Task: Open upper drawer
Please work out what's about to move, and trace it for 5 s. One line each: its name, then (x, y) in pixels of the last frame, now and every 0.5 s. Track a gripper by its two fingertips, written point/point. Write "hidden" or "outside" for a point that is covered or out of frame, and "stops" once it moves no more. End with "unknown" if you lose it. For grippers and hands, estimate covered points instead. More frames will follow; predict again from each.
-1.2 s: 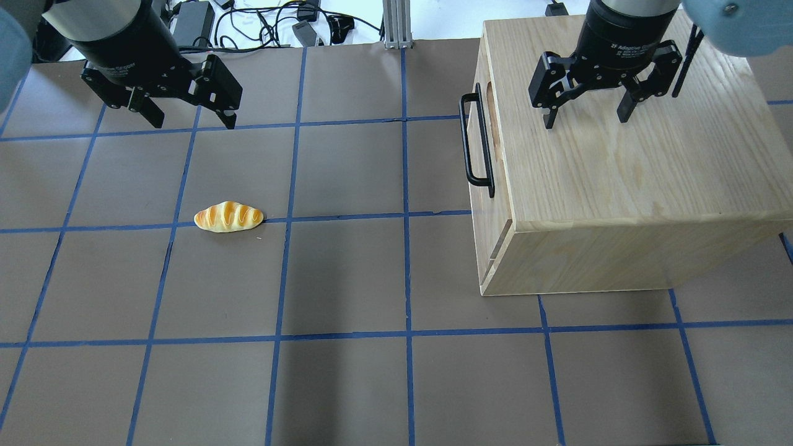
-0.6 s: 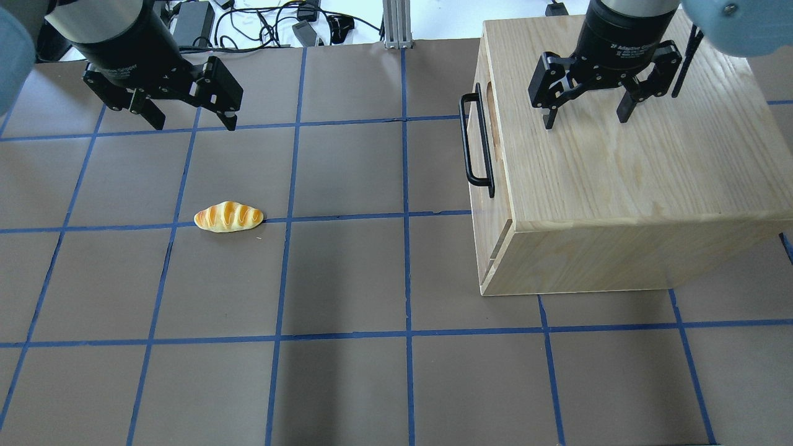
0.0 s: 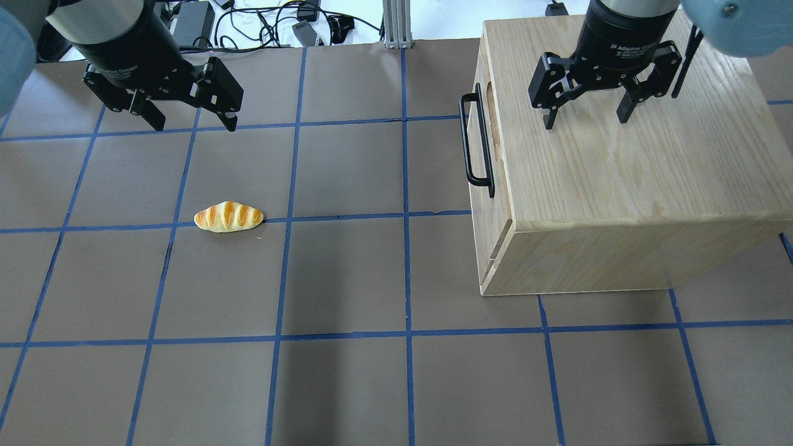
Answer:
robot's left gripper: (166, 125)/(232, 126) (171, 126)/(236, 126) (232, 115)/(289, 100) (353, 119)/(404, 96) (414, 147)/(464, 125) (420, 156)/(470, 134) (421, 158)/(470, 137) stops

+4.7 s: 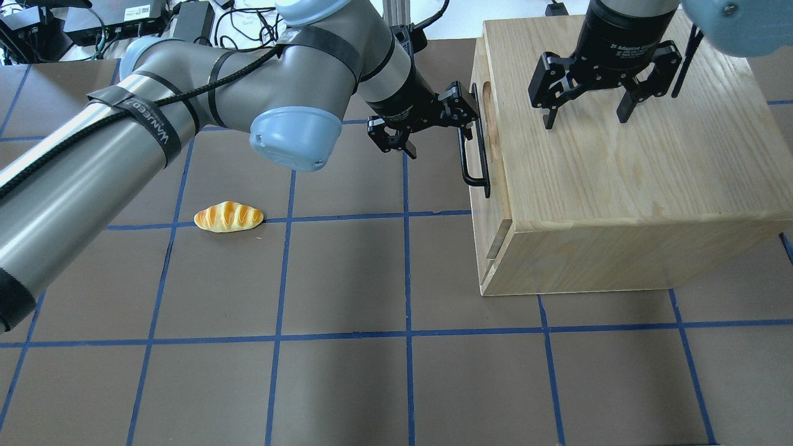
upper wooden drawer with black handle: (587, 145) (587, 145) (578, 145) (558, 146) (540, 146) (525, 147) (498, 147) (476, 148) (462, 149) stops
robot's left gripper: (417, 154)/(468, 137) (416, 158)/(466, 142) (408, 158)/(458, 144) (386, 150)/(435, 137) (367, 146)/(416, 133) (353, 147)/(401, 136) (325, 151)/(374, 142) (305, 159)/(354, 152) (288, 155)/(337, 149) (251, 152)/(305, 146) (162, 147)/(228, 148)

